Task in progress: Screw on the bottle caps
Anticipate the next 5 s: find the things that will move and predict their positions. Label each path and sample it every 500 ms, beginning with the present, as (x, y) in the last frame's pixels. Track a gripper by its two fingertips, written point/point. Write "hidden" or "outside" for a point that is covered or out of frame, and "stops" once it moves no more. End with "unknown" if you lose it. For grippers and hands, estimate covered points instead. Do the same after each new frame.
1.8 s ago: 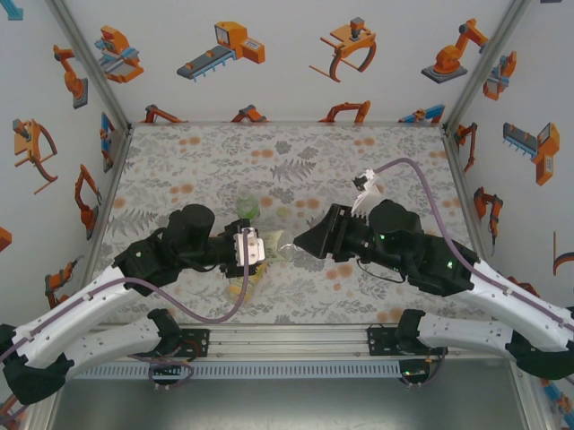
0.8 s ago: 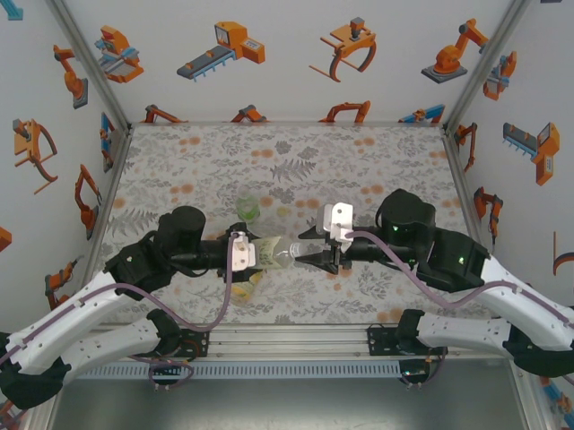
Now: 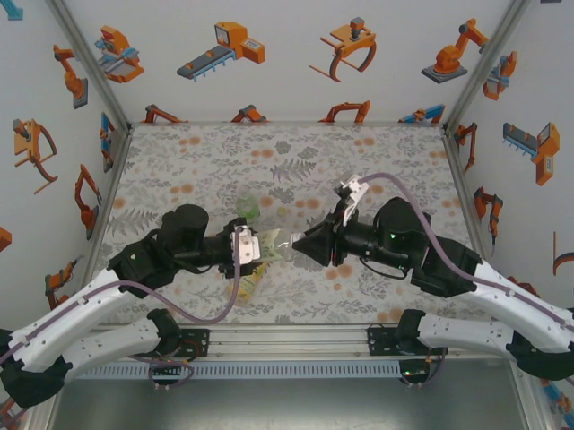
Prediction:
white bottle cap: (297, 240) (301, 240) (301, 249) (301, 253) (300, 254) (299, 253) (300, 248) (301, 242) (304, 248) (303, 254) (301, 255)
robot's right gripper: (297, 225)/(303, 218) (311, 215)/(318, 218) (309, 227)/(322, 210) (302, 265)/(304, 236) (297, 261)/(298, 239) (296, 258)/(296, 243) (301, 227)/(308, 222) (310, 216)/(317, 219) (303, 236)/(312, 216) (298, 262)/(298, 242) (297, 263)/(297, 243)

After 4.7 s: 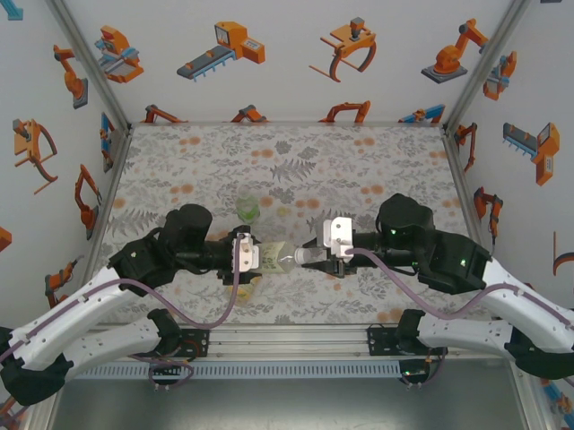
clear bottle with pale yellow label: (271, 257) (270, 255) (270, 254) (271, 247) (272, 250) (272, 254) (271, 255) (272, 249) (274, 242) (274, 251) (274, 255)
white bottle cap: (301, 256) (301, 254) (300, 251) (301, 245) (302, 248) (302, 253) (301, 252) (302, 245) (304, 238) (305, 249) (304, 254)
robot's left gripper: (269, 247)/(268, 272) (268, 247)/(268, 272) (268, 245)/(268, 269) (267, 238)/(269, 262) (270, 240)/(271, 265) (270, 245)/(269, 271) (269, 247)/(269, 272) (270, 237)/(272, 261) (271, 230)/(274, 254) (272, 242)/(272, 267) (271, 245)/(270, 271)
robot's right gripper: (297, 262)/(298, 243) (297, 260)/(297, 243) (297, 240)/(303, 230) (310, 221)/(317, 225) (305, 223)/(317, 213) (300, 263)/(301, 241) (298, 258)/(299, 243) (306, 223)/(314, 219) (315, 212)/(322, 214) (308, 235)/(318, 213) (302, 268)/(302, 242)

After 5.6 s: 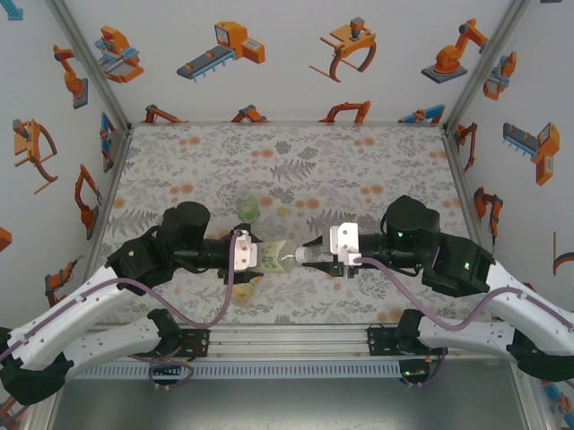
clear bottle with pale yellow label: (273, 256) (273, 251) (274, 246) (274, 242) (273, 240) (273, 240) (273, 240) (279, 238) (293, 232) (311, 203) (331, 168)
white bottle cap: (302, 254) (304, 248) (305, 242) (305, 238) hidden hidden hidden hidden hidden hidden hidden
robot's left gripper: (270, 247)/(269, 272) (269, 245)/(269, 270) (269, 234)/(271, 259) (270, 232)/(273, 256) (270, 230)/(273, 255) (270, 230)/(273, 254) (270, 231)/(273, 255) (270, 231)/(273, 255) (260, 217)/(270, 253) (228, 209)/(251, 236) (211, 216)/(240, 233)
robot's right gripper: (299, 262)/(299, 244) (298, 244)/(302, 232) (316, 218)/(323, 221) (316, 216)/(326, 223) (309, 216)/(317, 223) (308, 215)/(315, 220) (309, 213)/(316, 219) (307, 211)/(314, 217) (318, 202)/(328, 206) (336, 156)/(347, 157) (333, 125)/(344, 124)

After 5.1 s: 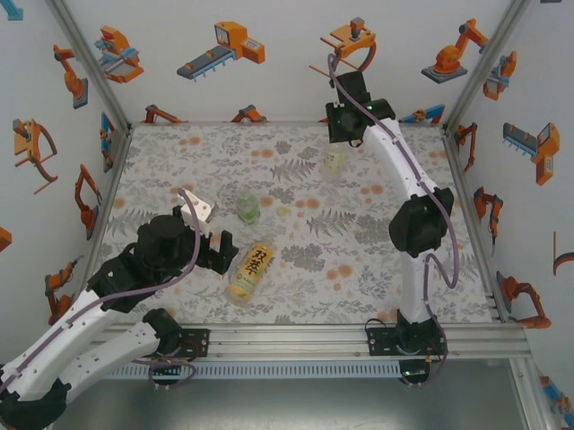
clear bottle with green label: (247, 206) (247, 206) (247, 206) (247, 206) (247, 206) (246, 207) (245, 208) (247, 209) (256, 208) (266, 228) (264, 228)
robot's left gripper: (209, 218)/(238, 235) (205, 221)/(234, 236) (207, 221)/(237, 236) (201, 223)/(231, 238) (189, 227)/(220, 241) (182, 228)/(214, 241) (183, 229)/(214, 242) (191, 228)/(221, 243) (220, 221)/(242, 251) (257, 215)/(268, 253) (270, 215)/(276, 248)
robot's right gripper: (331, 124)/(342, 123) (329, 129)/(341, 128) (329, 120)/(344, 118) (301, 138)/(320, 132) (252, 183)/(271, 171) (226, 199)/(245, 184) (230, 198)/(243, 189) (233, 194)/(245, 184) (246, 198)/(256, 183) (259, 224)/(263, 205) (256, 227)/(258, 207)

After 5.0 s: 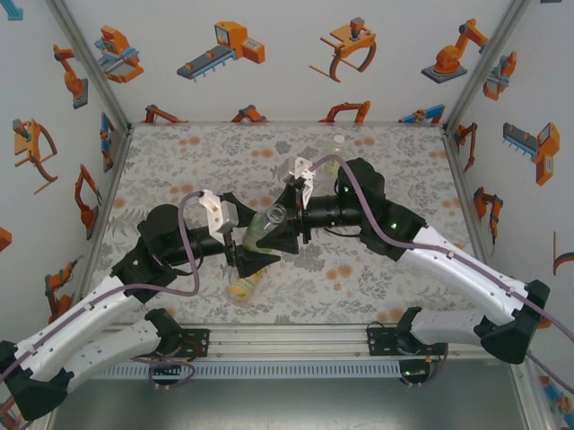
clear bottle with green label: (264, 228) (262, 229) (256, 227) (247, 226) (245, 229) (246, 228) stops
robot's left gripper: (270, 215)/(276, 248) (271, 224)/(275, 246) (263, 220)/(269, 242) (249, 218)/(259, 238) (249, 221)/(258, 241) (251, 221)/(260, 240) (247, 218)/(257, 236) stops
robot's right gripper: (256, 227)/(258, 207) (254, 229)/(256, 209) (260, 223)/(268, 196) (288, 192)/(308, 175) (332, 202)/(349, 202) (349, 218)/(366, 221) (347, 218)/(361, 220) (348, 216)/(359, 217) (340, 222)/(350, 222) (312, 260)/(322, 258) (309, 267)/(322, 264)

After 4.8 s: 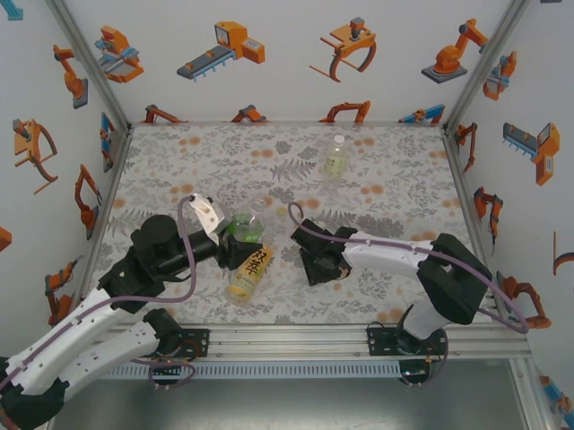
translucent bottle cap: hidden hidden hidden hidden hidden hidden hidden hidden (327, 273) (320, 269) (313, 265)
robot's right gripper: (309, 269)/(320, 266) (308, 265)/(321, 262) (308, 265)/(320, 262) (307, 267)/(319, 265) (308, 265)/(321, 261) (309, 266)/(323, 262) (311, 267)/(318, 265) (312, 258)/(320, 259) (326, 256)/(333, 258) (313, 253)/(318, 256) (315, 245)/(324, 250)

